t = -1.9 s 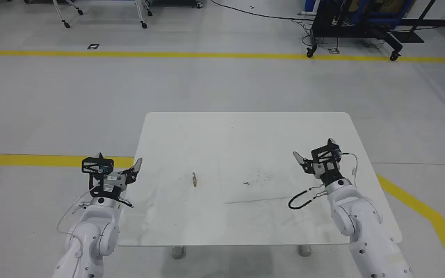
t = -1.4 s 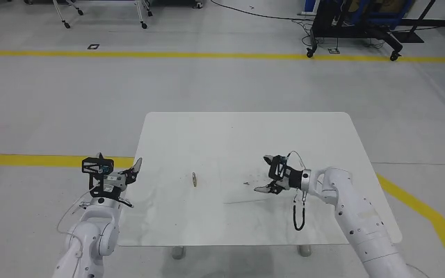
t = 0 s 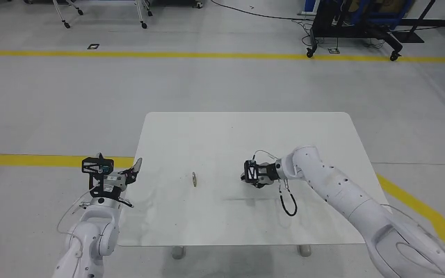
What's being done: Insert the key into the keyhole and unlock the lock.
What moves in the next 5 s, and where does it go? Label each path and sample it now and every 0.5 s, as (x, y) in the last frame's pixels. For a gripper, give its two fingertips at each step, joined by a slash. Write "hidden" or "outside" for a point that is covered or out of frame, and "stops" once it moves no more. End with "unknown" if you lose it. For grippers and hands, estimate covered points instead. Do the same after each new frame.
small silver key: (243, 179) (250, 179) (250, 179) (250, 179) (250, 179) (250, 179) (250, 179) (252, 172) (254, 166) (250, 168) (245, 172)
robot's left gripper: (100, 155)/(145, 160) (100, 155)/(145, 160) (140, 149)/(177, 173) (187, 154)/(209, 188) (217, 157)/(230, 193) (213, 158)/(224, 194) (202, 156)/(216, 199) (220, 154)/(233, 194) (219, 153)/(233, 194) (235, 159)/(240, 200) (240, 168)/(241, 189)
robot's right gripper: (242, 182)/(242, 181) (248, 182)/(248, 181) (248, 181)/(248, 181) (248, 181)/(248, 181) (248, 181)/(248, 181) (248, 181)/(248, 181) (248, 181)/(248, 181) (245, 172)/(245, 172) (252, 169)/(252, 168) (252, 163)/(252, 163) (244, 170)/(244, 170)

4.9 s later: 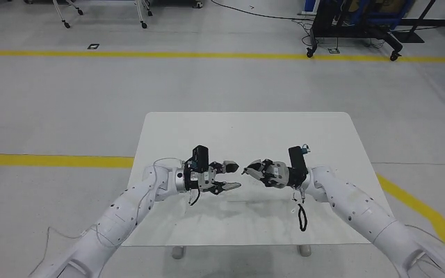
small silver key: (245, 172) (244, 172) (243, 171) (244, 168) (243, 168) (246, 170) (248, 171) (248, 173) (248, 174) (247, 172) (260, 161)
robot's left gripper: (238, 166)/(240, 188) (241, 172)/(242, 186) (243, 176)/(243, 177) (242, 172)/(242, 173) (241, 173)/(241, 173) (244, 175)/(244, 175) (244, 175)/(244, 175) (245, 176)/(245, 176) (245, 176)/(245, 176) (243, 167)/(245, 179) (222, 138)/(232, 178)
robot's right gripper: (245, 169)/(245, 169) (242, 170)/(242, 170) (242, 172)/(242, 172) (248, 175)/(248, 165) (259, 186)/(257, 148) (250, 181)/(257, 148) (252, 175)/(253, 167) (249, 178)/(250, 167) (248, 174)/(248, 174) (248, 175)/(248, 174) (264, 161)/(264, 160)

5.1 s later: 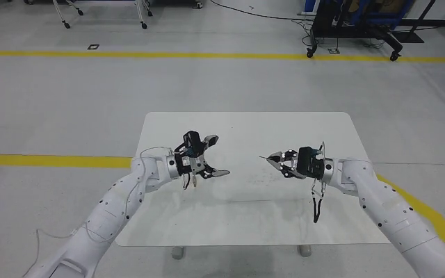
robot's left gripper: (218, 137)/(229, 176) (201, 139)/(217, 179) (179, 165)/(202, 196) (189, 168)/(207, 191) (192, 170)/(203, 182) (196, 172)/(201, 177) (198, 175)/(199, 176) (200, 178)/(200, 179) (195, 176)/(200, 184) (197, 177)/(197, 178) (201, 175)/(201, 175)

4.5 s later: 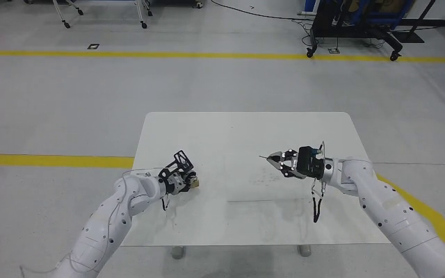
small silver key: (264, 157) (264, 157) (264, 157) (264, 157) (265, 157) (265, 157) (256, 165) (255, 166) (250, 165) (259, 160) (256, 163)
brass padlock: (194, 181) (202, 183) (211, 184) (219, 186) (221, 163) (223, 154) (237, 150) (244, 153) (238, 144) (244, 148) (245, 149)
robot's left gripper: (197, 177)/(197, 178) (201, 175)/(201, 175) (219, 178)/(219, 178) (225, 181)/(225, 181) (229, 158)/(229, 158) (231, 154)/(231, 154) (241, 142)/(241, 142) (252, 149)/(252, 149) (242, 139)/(242, 138) (249, 143)/(249, 143) (249, 144)/(249, 143)
robot's right gripper: (266, 160)/(266, 160) (266, 160)/(266, 160) (266, 160)/(266, 160) (266, 160)/(266, 160) (266, 160)/(266, 159) (266, 161)/(266, 160) (252, 174)/(252, 174) (257, 171)/(257, 170) (251, 170)/(251, 170) (255, 168)/(255, 168) (256, 167)/(256, 167)

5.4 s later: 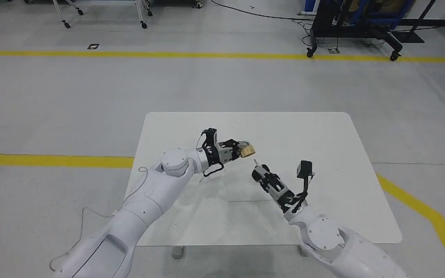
small silver key: (257, 163) (253, 163) (254, 160) (256, 170) (251, 173) (250, 172) (250, 170) (250, 171) (249, 172) (249, 172) (249, 168)
brass padlock: (247, 149) (247, 151) (250, 151) (246, 154) (248, 157) stops
robot's left gripper: (250, 144)/(250, 144) (250, 145)/(250, 145) (251, 147)/(251, 147) (250, 148)/(250, 148) (252, 152)/(252, 152) (252, 153)/(252, 153) stops
robot's right gripper: (255, 166)/(255, 166) (249, 166)/(249, 167) (249, 163)/(249, 163) (251, 173)/(251, 173) (246, 177)/(246, 177) (245, 174)/(245, 174) (244, 175)/(244, 175) (245, 176)/(245, 176) (244, 176)/(244, 177) (245, 175)/(245, 175) (244, 169)/(246, 175)

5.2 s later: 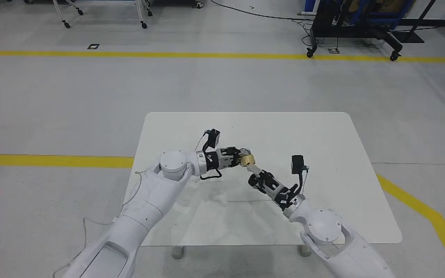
small silver key: (249, 165) (249, 163) (250, 164) (251, 162) (250, 158) (252, 159) (253, 161) (254, 160) (252, 158) (238, 159) (243, 166)
brass padlock: (247, 158) (246, 158) (247, 161) (248, 158) (248, 151) (249, 151) (250, 152) (250, 152) (250, 149) (244, 150) (248, 156)
robot's left gripper: (251, 153)/(251, 153) (248, 152)/(248, 152) (253, 157)/(253, 157) (254, 157)/(254, 156) (251, 144)/(251, 143) (256, 149)/(256, 149) (255, 147)/(255, 147) (256, 146)/(256, 146) (255, 139)/(255, 139) (253, 138)/(253, 138) (255, 146)/(255, 146)
robot's right gripper: (249, 163)/(252, 176) (257, 165)/(256, 181) (249, 177)/(249, 177) (247, 162)/(247, 162) (252, 163)/(251, 166) (263, 158)/(249, 175) (255, 159)/(247, 169) (251, 160)/(250, 161) (257, 159)/(257, 159) (272, 153)/(259, 169) (308, 153)/(280, 174)

